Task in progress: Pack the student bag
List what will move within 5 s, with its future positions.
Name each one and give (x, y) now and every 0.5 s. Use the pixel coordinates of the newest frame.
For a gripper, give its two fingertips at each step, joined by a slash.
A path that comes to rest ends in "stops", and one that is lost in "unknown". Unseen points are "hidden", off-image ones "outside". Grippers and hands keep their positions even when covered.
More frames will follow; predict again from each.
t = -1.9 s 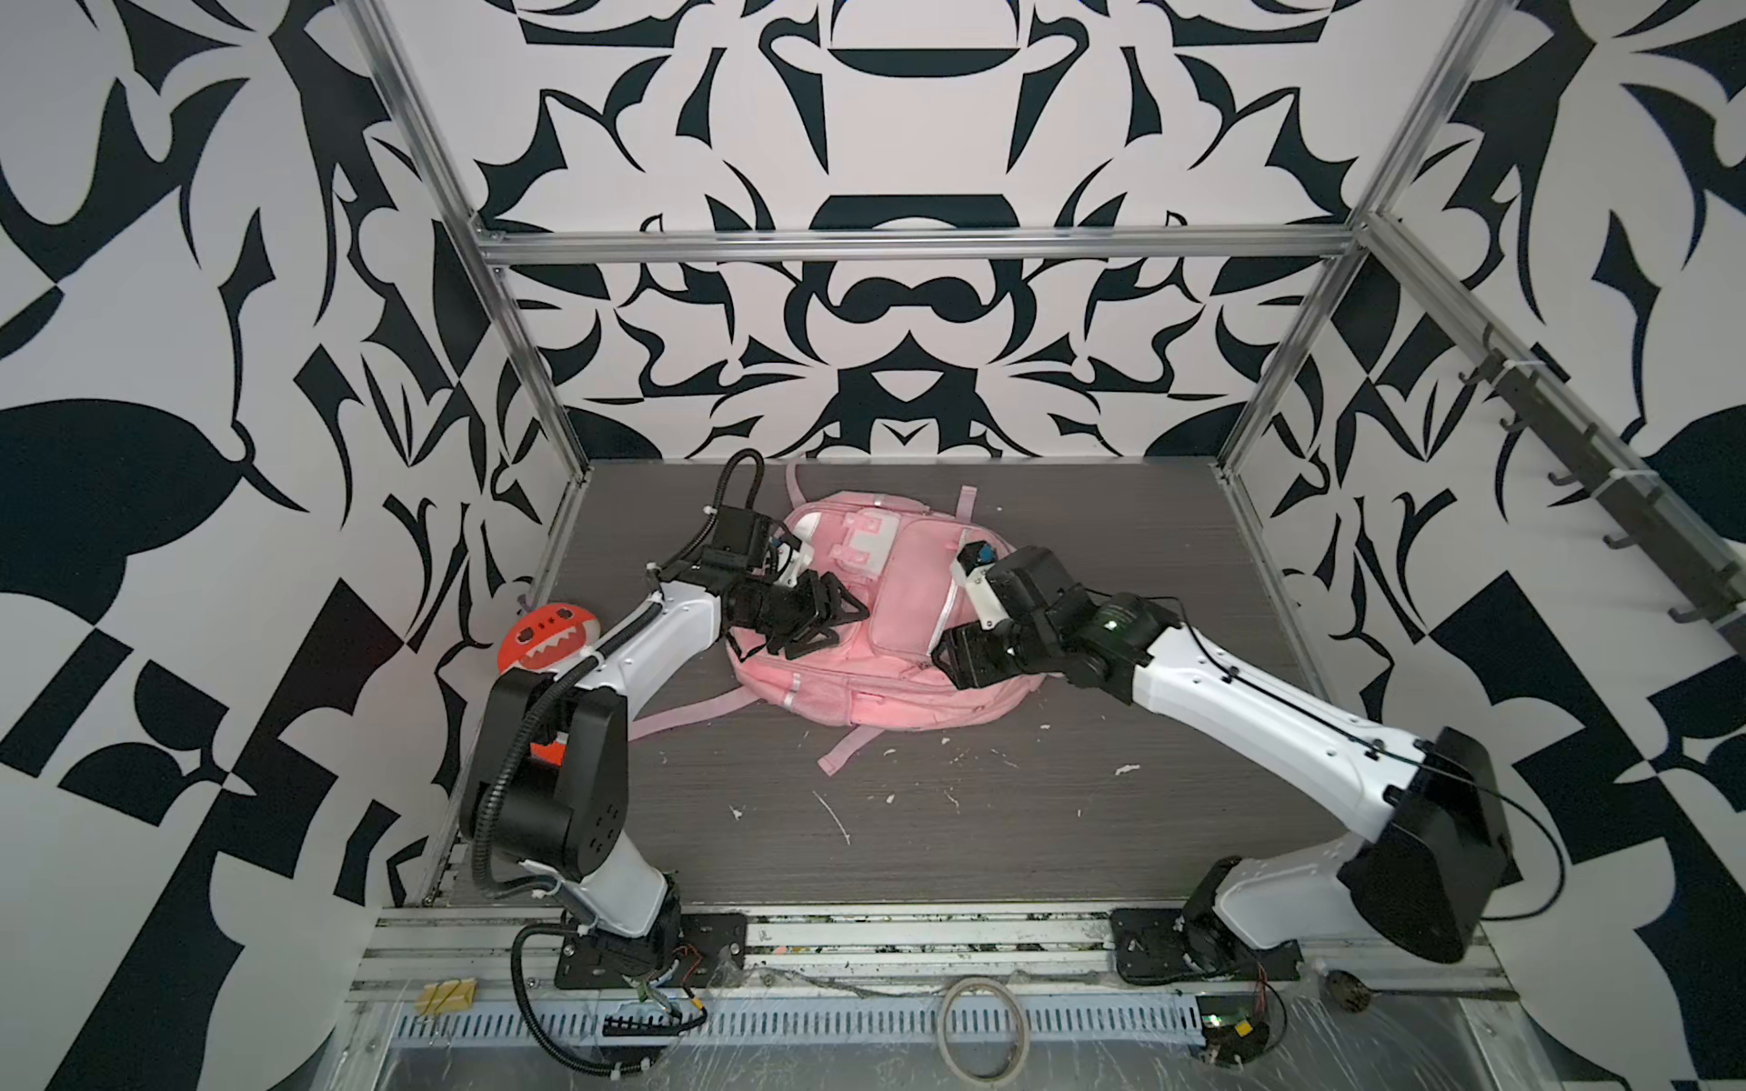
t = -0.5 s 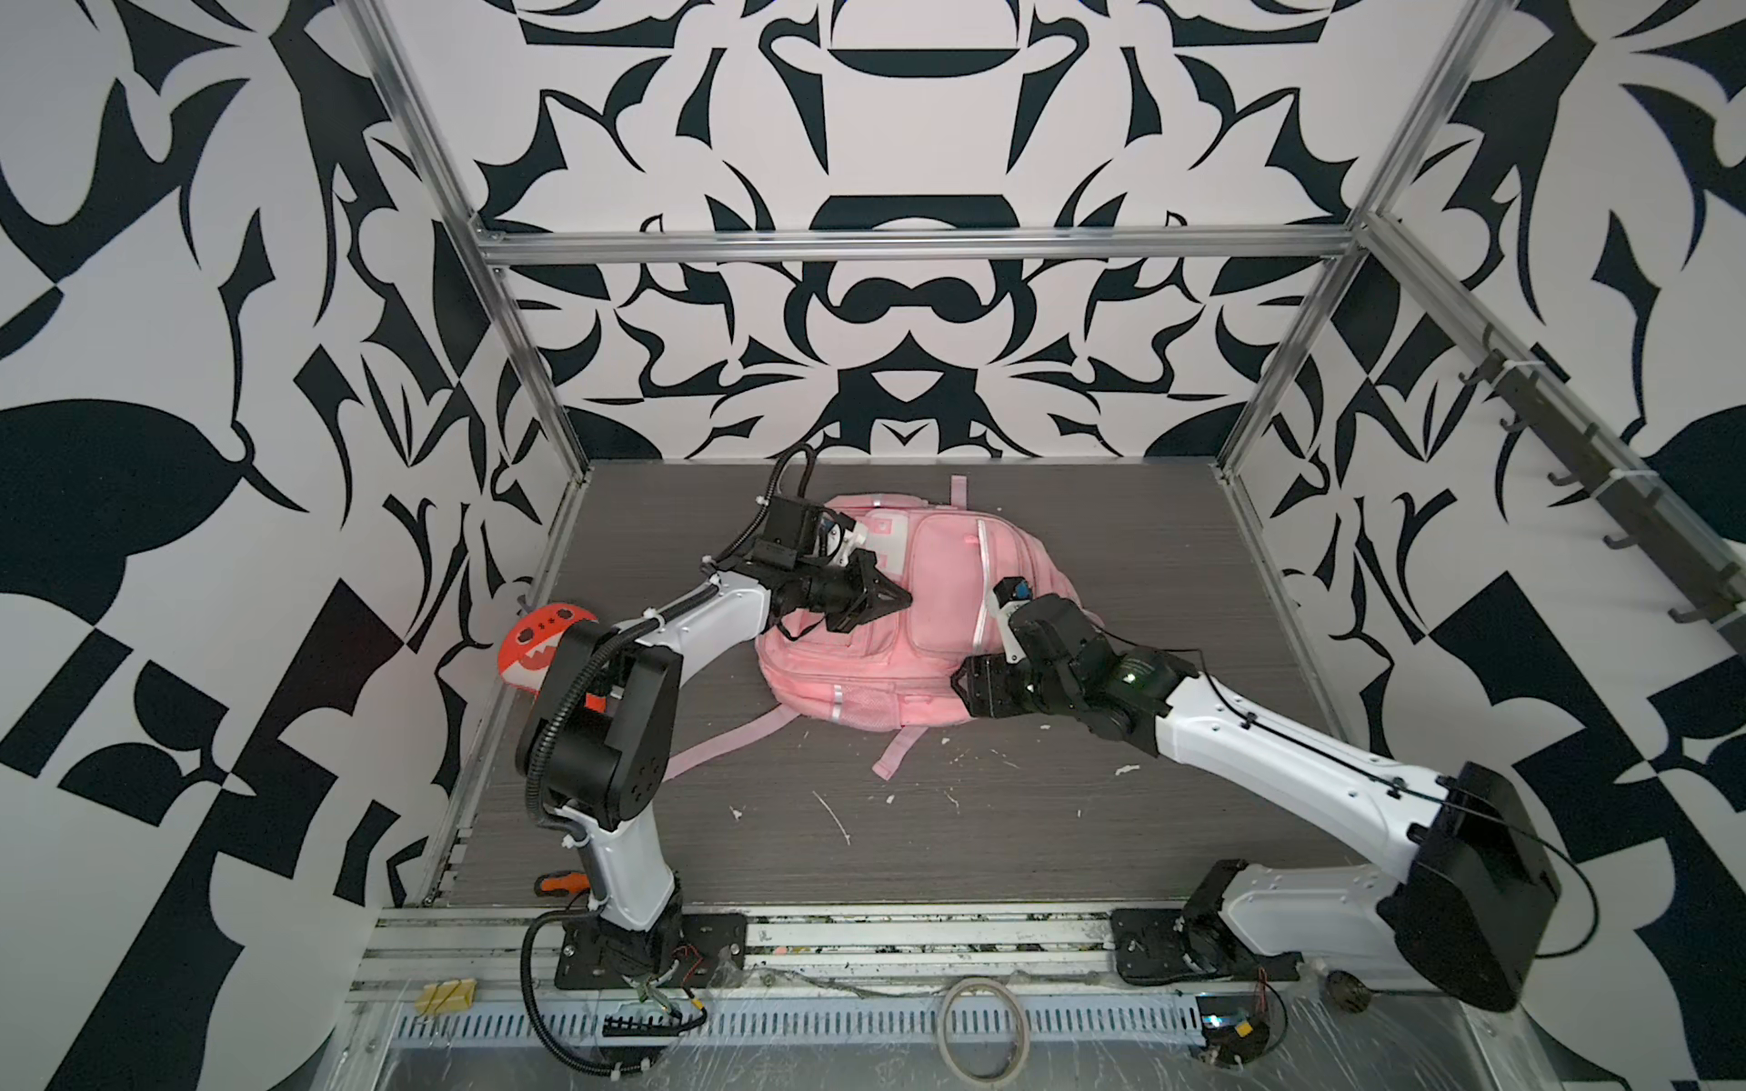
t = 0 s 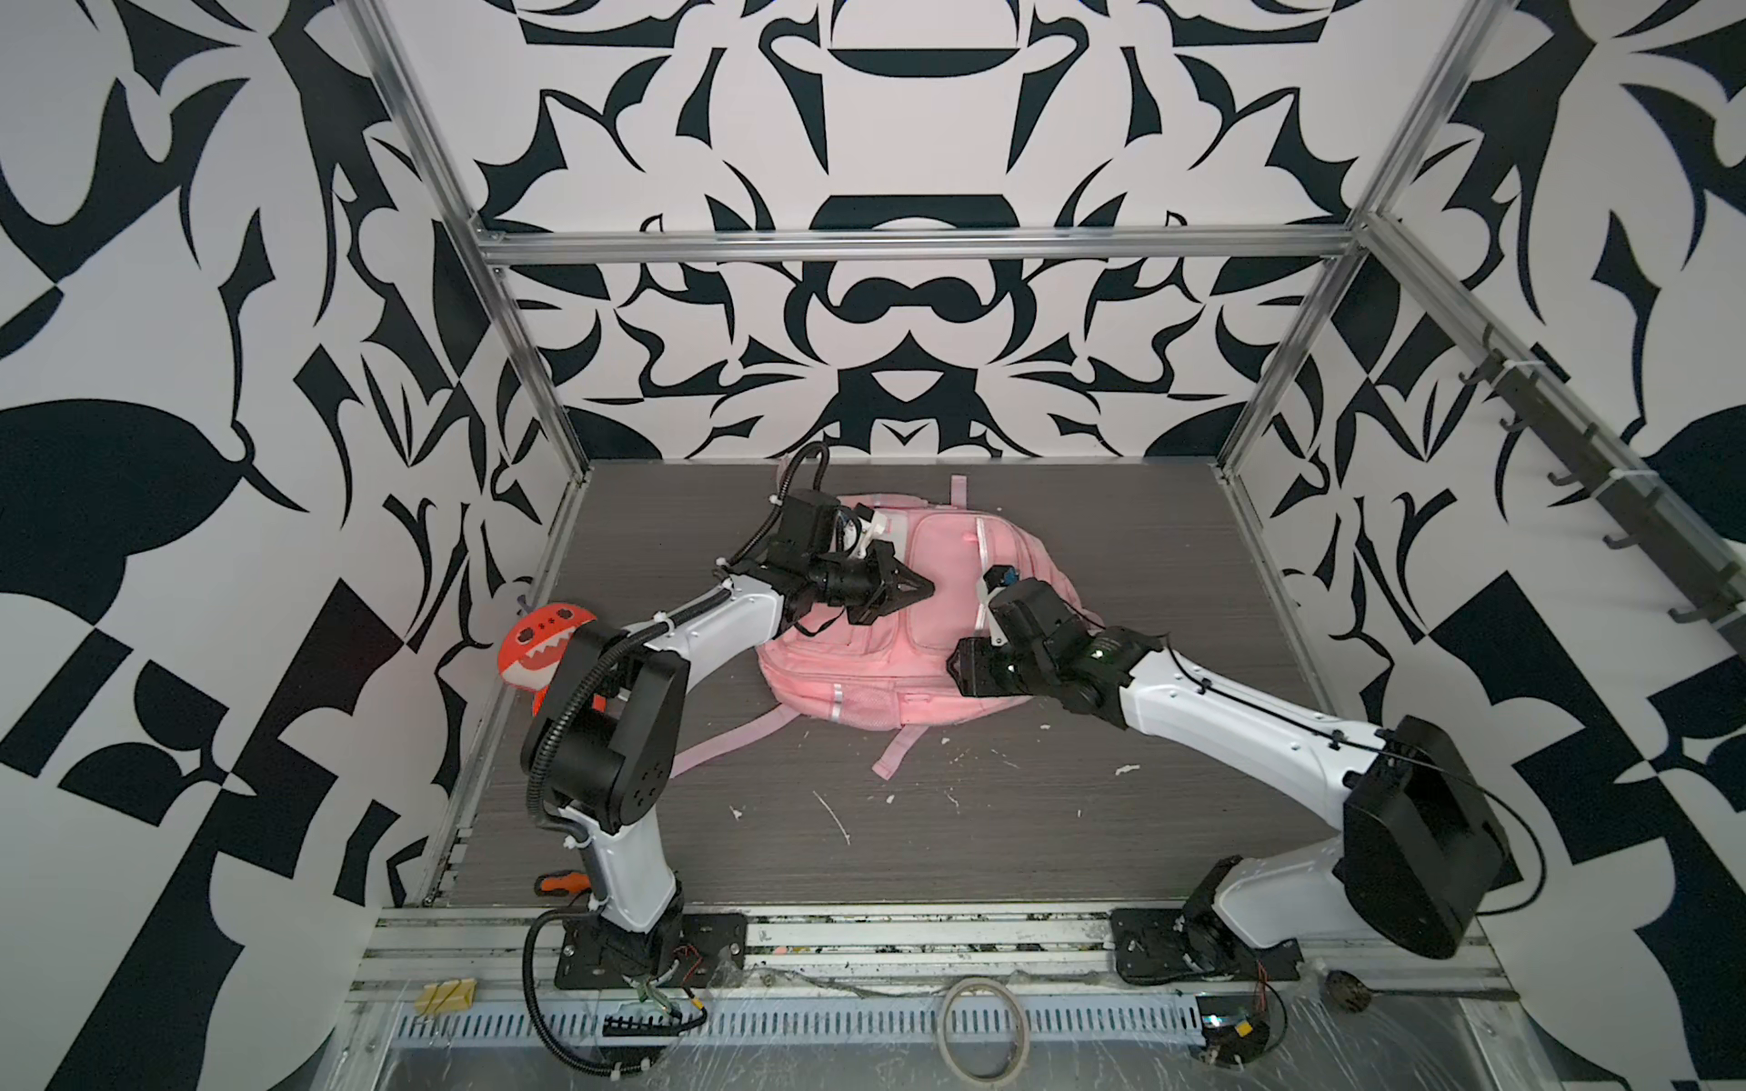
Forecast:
robot's left gripper: (933, 588)/(933, 588) (921, 595)/(929, 586) (903, 602)/(928, 586) (918, 614)/(939, 602) stops
robot's right gripper: (951, 663)/(984, 662) (953, 662)/(994, 662) (953, 654)/(983, 658) (958, 654)/(971, 657) (972, 655)/(979, 655) (1004, 658)/(1010, 658) (1044, 643)/(1077, 645) (981, 670)/(1011, 651) (976, 667)/(994, 657) (986, 665)/(987, 664) (1044, 646)/(1045, 646)

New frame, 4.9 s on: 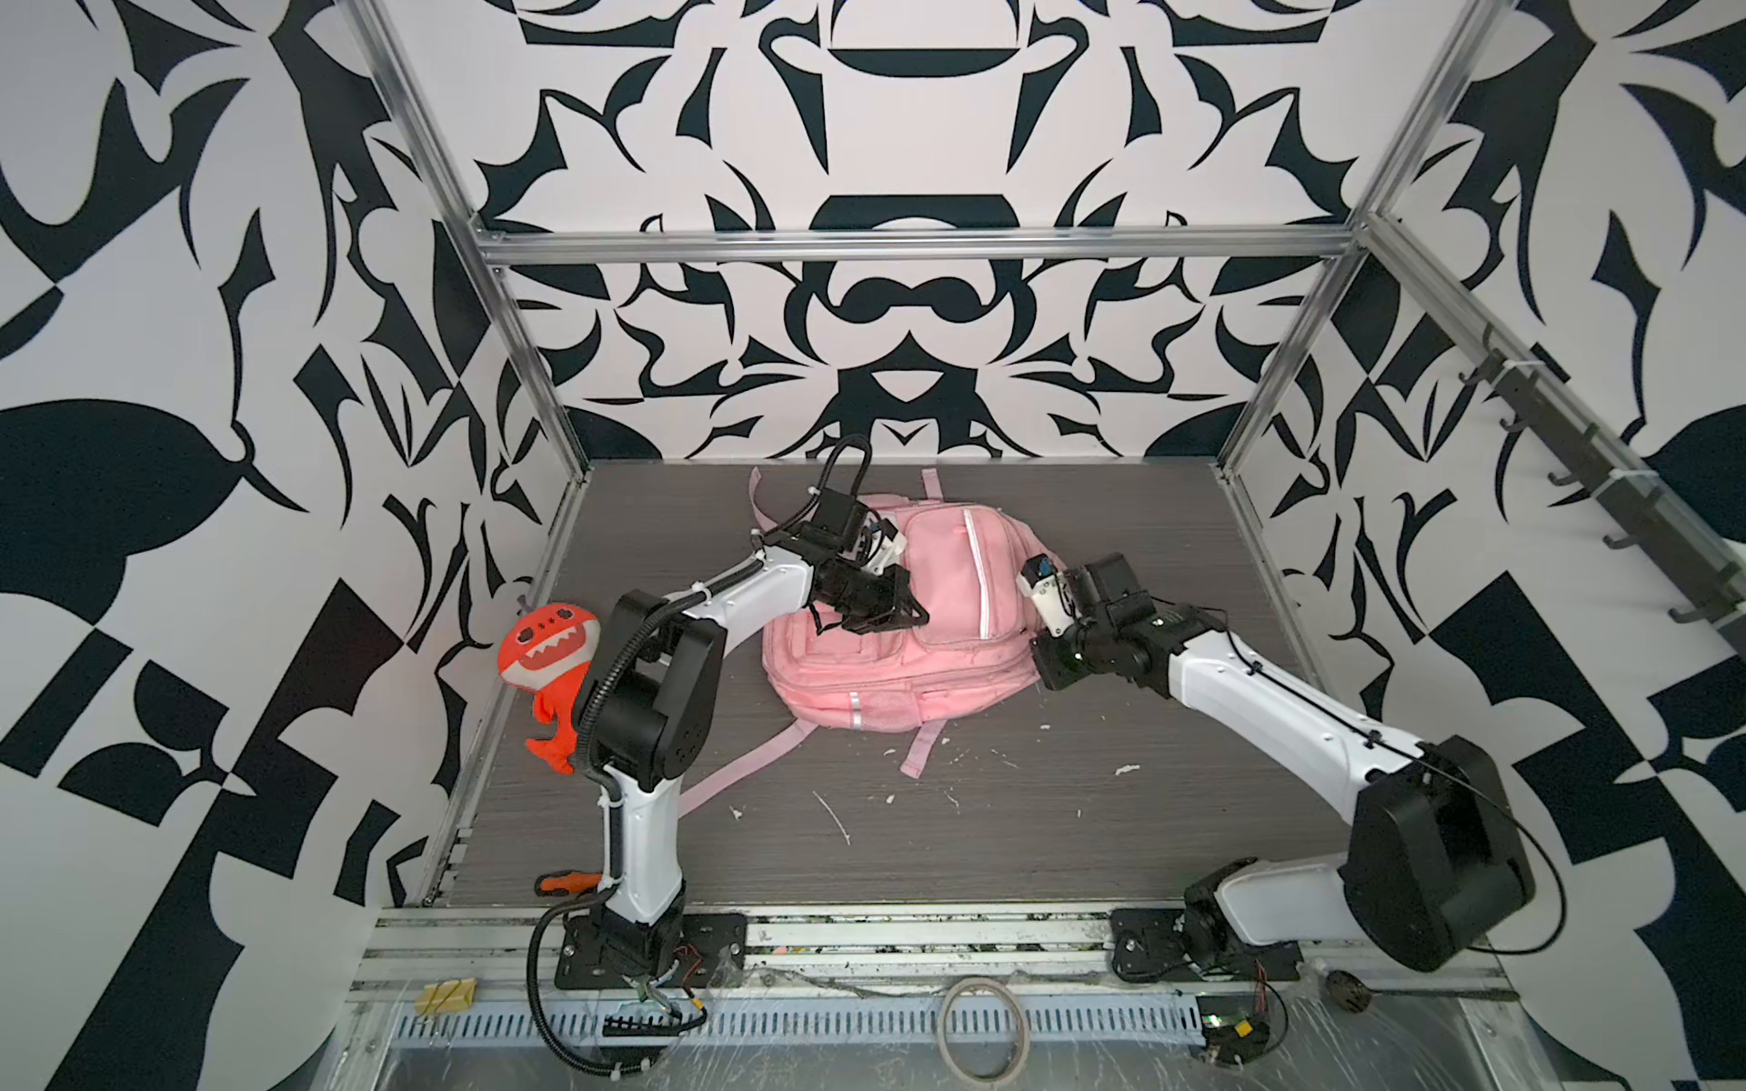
pink backpack: (911, 616) (908, 630) (904, 644) (902, 656) (900, 668) (901, 685) (893, 692) (892, 690) (895, 685) stops
robot's left gripper: (921, 621)/(922, 620) (933, 629)/(934, 629) (918, 619)/(958, 621) (948, 637)/(965, 632) (957, 651)/(958, 651) (964, 672)/(965, 672) (963, 685)/(964, 685) (925, 664)/(962, 668) (819, 750)/(878, 735) (776, 770)/(828, 732) (783, 735)/(829, 694)
robot's right gripper: (1040, 649)/(1041, 648) (1047, 612)/(1049, 611) (1038, 612)/(1040, 611) (998, 672)/(1000, 671) (1025, 649)/(1026, 648) (1018, 596)/(1019, 595) (998, 588)/(1003, 581) (1073, 552)/(1112, 538) (1056, 572)/(1098, 573) (1040, 600)/(1079, 606) (1033, 646)/(1070, 649)

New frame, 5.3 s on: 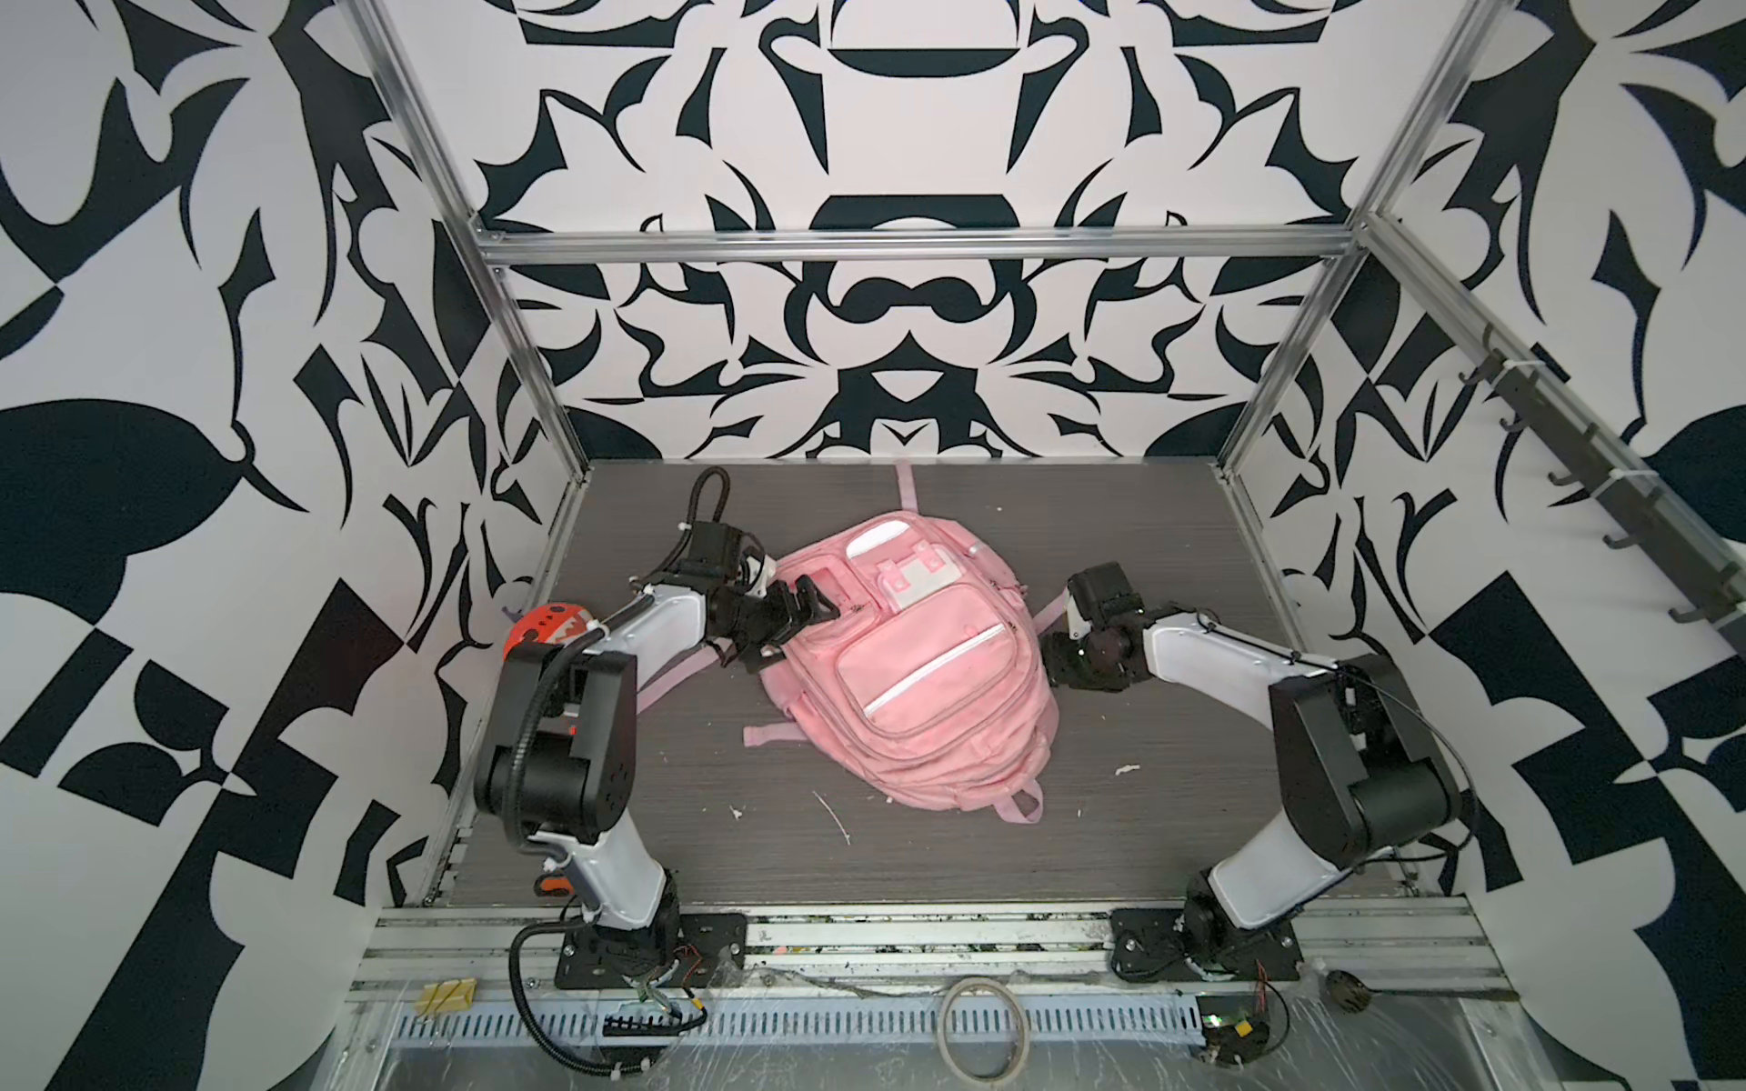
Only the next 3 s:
robot's left gripper: (796, 649)/(840, 615) (811, 587)/(853, 560) (784, 600)/(835, 582) (670, 635)/(740, 618) (668, 619)/(733, 618) (661, 627)/(726, 626) (671, 615)/(735, 616)
robot's right gripper: (1039, 671)/(1076, 675) (1028, 669)/(1064, 673) (1039, 660)/(1083, 667) (1168, 629)/(1243, 659) (1141, 648)/(1213, 663) (1121, 632)/(1189, 642) (1111, 628)/(1178, 633)

